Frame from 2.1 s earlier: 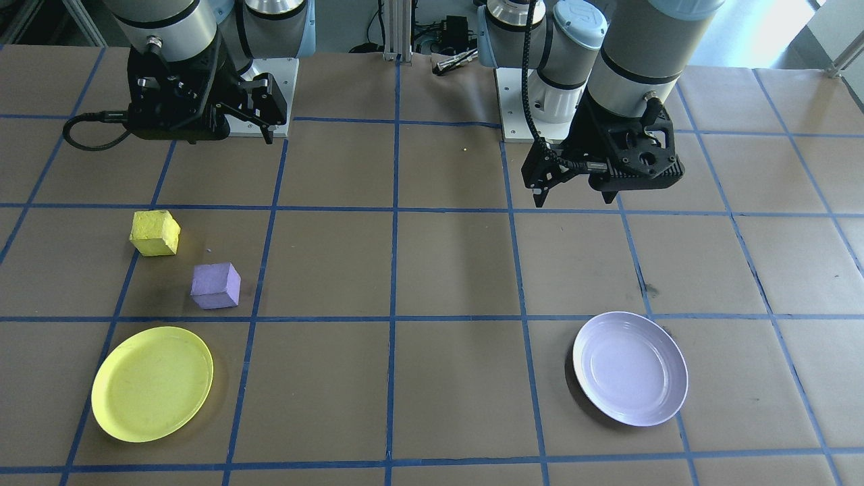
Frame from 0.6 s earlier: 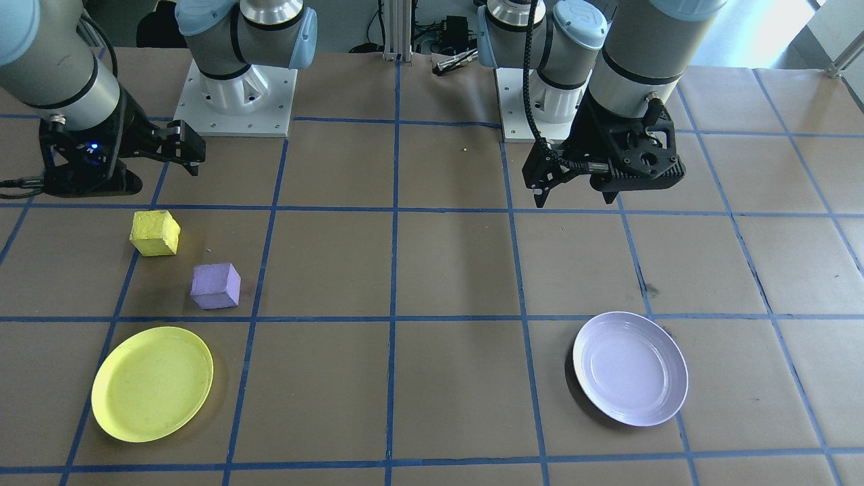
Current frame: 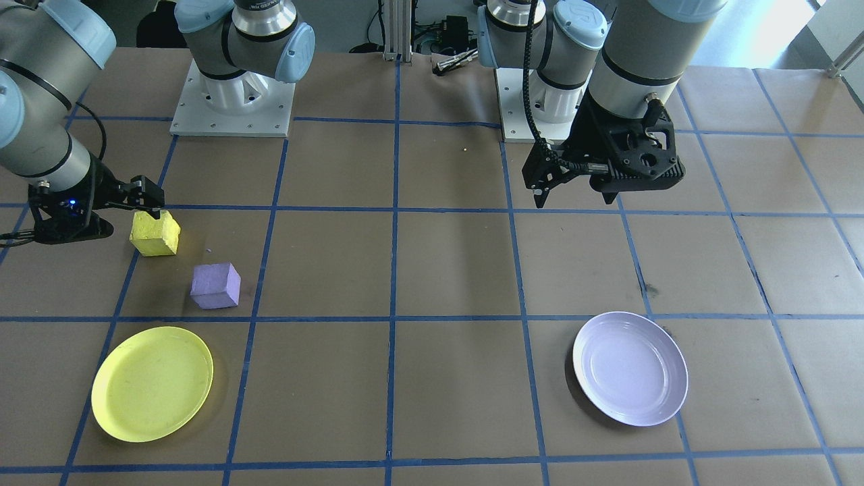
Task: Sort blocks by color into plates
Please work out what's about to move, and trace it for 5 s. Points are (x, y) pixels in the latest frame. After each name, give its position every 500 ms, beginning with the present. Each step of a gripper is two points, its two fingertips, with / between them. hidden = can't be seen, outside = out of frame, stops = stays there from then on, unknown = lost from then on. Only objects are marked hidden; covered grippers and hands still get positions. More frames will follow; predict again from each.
yellow block: (155, 232) (155, 234) (151, 250) (136, 297) (139, 330) (152, 356) (152, 359) stops
purple block: (216, 285) (216, 285) (216, 285) (216, 285) (216, 285) (216, 285) (217, 285) (218, 286) (221, 286) (297, 277) (372, 268)
robot's right gripper: (161, 218)/(106, 226) (168, 239)/(156, 240) (158, 243)/(147, 245) (133, 291)/(118, 294) (171, 342)/(115, 359) (177, 348)/(119, 366) (209, 313)/(152, 323) (233, 285)/(191, 291) (222, 282)/(219, 283) (273, 282)/(268, 282) (398, 257)/(387, 258)

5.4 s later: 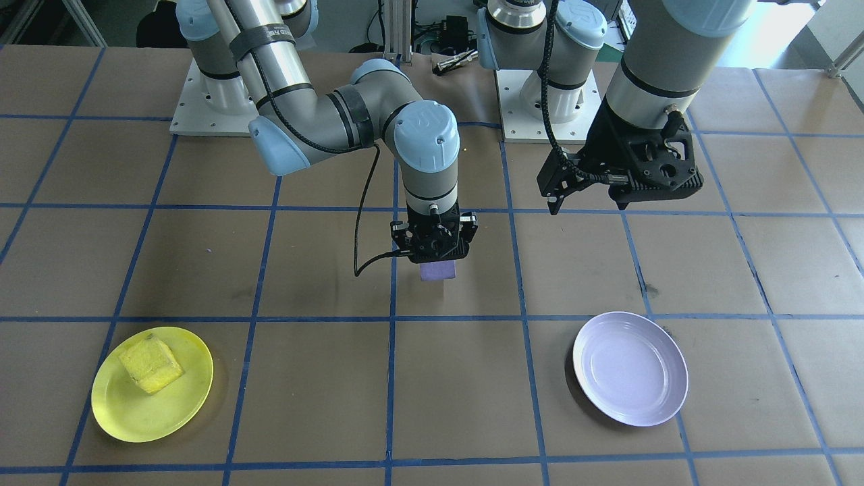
purple block: (437, 261) (436, 271) (435, 278) (435, 278) (435, 278) (435, 279) (435, 281) (434, 281) (434, 281) (501, 285) (581, 295)
robot's left gripper: (617, 203)/(554, 208) (627, 205)/(564, 209) (595, 216)/(536, 223) (512, 223)/(459, 235) (474, 228)/(426, 246) (459, 236)/(414, 256) (456, 251)/(413, 270) (432, 275)/(431, 276) (433, 278)/(433, 278) (472, 264)/(472, 264) (587, 289)/(587, 289)
robot's right gripper: (461, 248)/(412, 253) (456, 253)/(407, 258) (368, 251)/(312, 250) (271, 194)/(208, 185) (248, 171)/(180, 161) stops

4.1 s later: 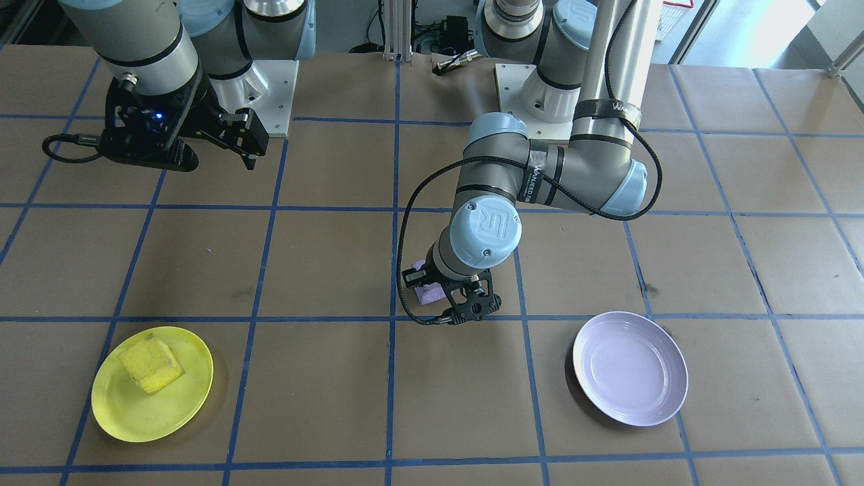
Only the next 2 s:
purple block: (433, 281) (518, 286) (590, 304) (634, 346) (635, 379)
robot's left gripper: (434, 276)/(434, 276) (495, 265)/(495, 265) (610, 300)/(610, 300) (672, 340)/(621, 335) (672, 345)/(618, 340)

